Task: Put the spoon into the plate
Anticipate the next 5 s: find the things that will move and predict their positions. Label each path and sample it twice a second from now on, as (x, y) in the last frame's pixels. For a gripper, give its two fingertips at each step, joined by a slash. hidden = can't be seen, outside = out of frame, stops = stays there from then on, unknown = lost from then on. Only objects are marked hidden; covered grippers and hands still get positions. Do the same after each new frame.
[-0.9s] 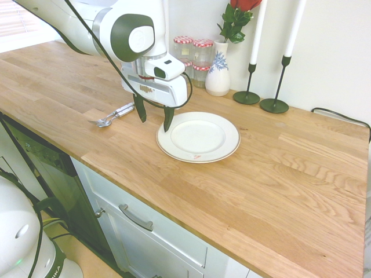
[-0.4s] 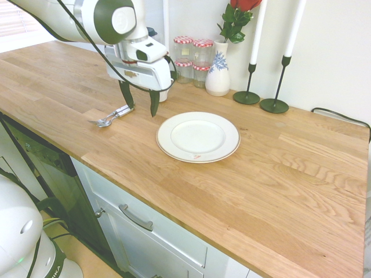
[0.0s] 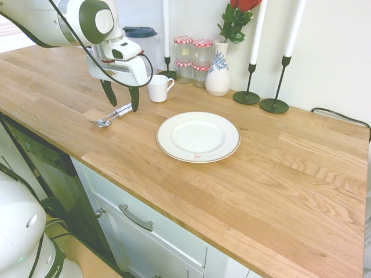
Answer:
metal spoon with white handle: (115, 118) (115, 118) (115, 118) (115, 118) (116, 118) (118, 118) (119, 119) (120, 119) (136, 104) (189, 114) (200, 123)
gripper: (135, 109)/(116, 104) (133, 115)/(115, 109) (136, 113)/(119, 108) (138, 117)/(122, 111) (139, 117)/(123, 111) (138, 116)/(125, 111) (133, 114)/(129, 112) (132, 113)/(131, 113) (151, 96)/(150, 96) (214, 104)/(213, 103) (213, 125)/(212, 124)

